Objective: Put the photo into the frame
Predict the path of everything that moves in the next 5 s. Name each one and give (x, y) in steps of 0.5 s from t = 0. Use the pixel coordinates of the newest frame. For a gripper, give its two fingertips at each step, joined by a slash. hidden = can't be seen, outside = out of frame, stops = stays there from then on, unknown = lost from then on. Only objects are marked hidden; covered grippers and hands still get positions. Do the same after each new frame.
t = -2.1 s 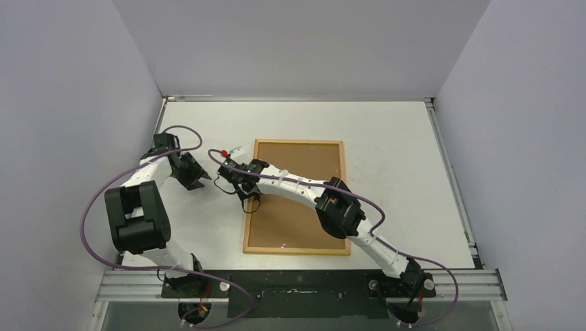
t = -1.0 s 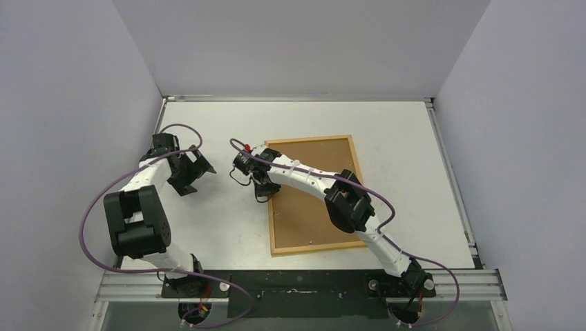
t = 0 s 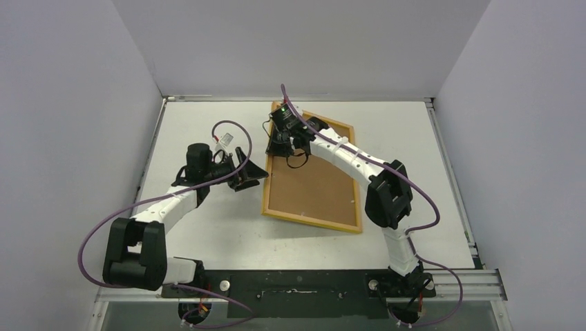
yellow picture frame with photo: (312, 168) (312, 167) (307, 164) (295, 157) (294, 160) (298, 157) (304, 160) (303, 159) (303, 159) (304, 162) (310, 163)
robot's left gripper: (260, 181)/(268, 174) (270, 182)/(274, 179) (266, 169)/(269, 167) (255, 150)/(259, 150) (255, 142)/(260, 146) (267, 135)/(271, 141) (276, 142)/(280, 149) (276, 142)/(281, 149) (278, 143)/(282, 150) (278, 145)/(282, 152) (272, 134)/(287, 155)
robot's right gripper: (268, 152)/(273, 153) (269, 148)/(273, 150) (269, 128)/(284, 134) (292, 98)/(309, 106) (288, 98)/(305, 108) (289, 111)/(306, 122) (307, 125)/(319, 135) (315, 127)/(326, 138) (303, 120)/(315, 133) (307, 129)/(318, 140) (312, 132)/(320, 139)

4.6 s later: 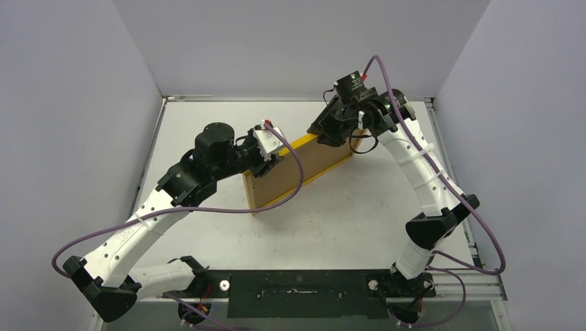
yellow picture frame with photo: (305, 164) (311, 162) (307, 166) (296, 172) (291, 176) (290, 178) (290, 178) (290, 178) (290, 178) (290, 179) (290, 174)
robot's left gripper: (278, 144)/(284, 155) (274, 130)/(290, 151) (260, 127)/(279, 134) (240, 149)/(257, 146) (229, 174)/(245, 166) (222, 191)/(238, 183) (221, 212)/(229, 209) (226, 223)/(233, 221) (230, 227)/(233, 226) (229, 223)/(231, 222) (223, 195)/(226, 194)
robot's right gripper: (309, 133)/(318, 140) (318, 131)/(326, 137) (341, 146)/(346, 150) (334, 166)/(338, 169) (334, 182)/(338, 186) (340, 184)/(345, 188) (340, 135)/(347, 139) (340, 123)/(348, 128) (337, 130)/(346, 135) (340, 137)/(349, 142) (348, 161)/(358, 167)

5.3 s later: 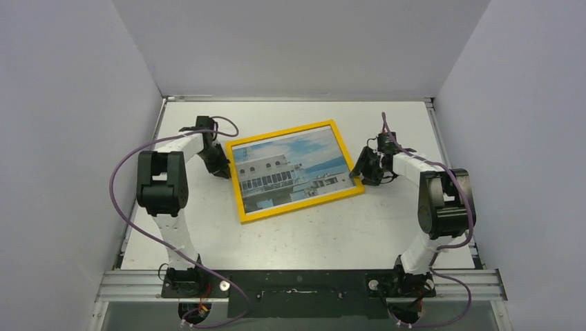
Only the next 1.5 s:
robot's left gripper: (229, 177)/(231, 176) (221, 168)/(227, 165) (186, 157)/(213, 145) (160, 167)/(192, 155)
robot's right gripper: (350, 176)/(360, 182) (364, 158)/(380, 166) (384, 138)/(411, 152) (407, 143)/(439, 160)

